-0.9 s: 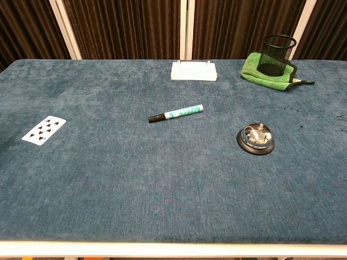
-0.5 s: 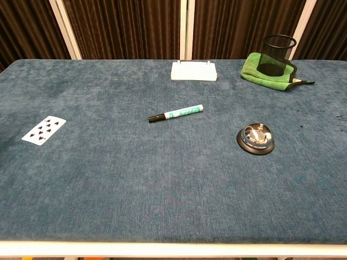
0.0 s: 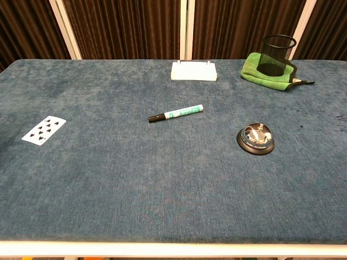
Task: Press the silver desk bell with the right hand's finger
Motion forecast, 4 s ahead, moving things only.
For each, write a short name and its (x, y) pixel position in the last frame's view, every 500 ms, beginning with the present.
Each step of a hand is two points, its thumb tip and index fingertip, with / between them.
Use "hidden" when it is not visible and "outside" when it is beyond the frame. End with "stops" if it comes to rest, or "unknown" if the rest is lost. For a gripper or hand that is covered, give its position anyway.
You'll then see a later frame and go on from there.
right robot hand: outside (331, 127)/(299, 102) (304, 134)/(273, 112) (287, 140)/(258, 120) (288, 141)/(259, 120) (291, 145)/(261, 122) (297, 137)/(267, 116) outside outside

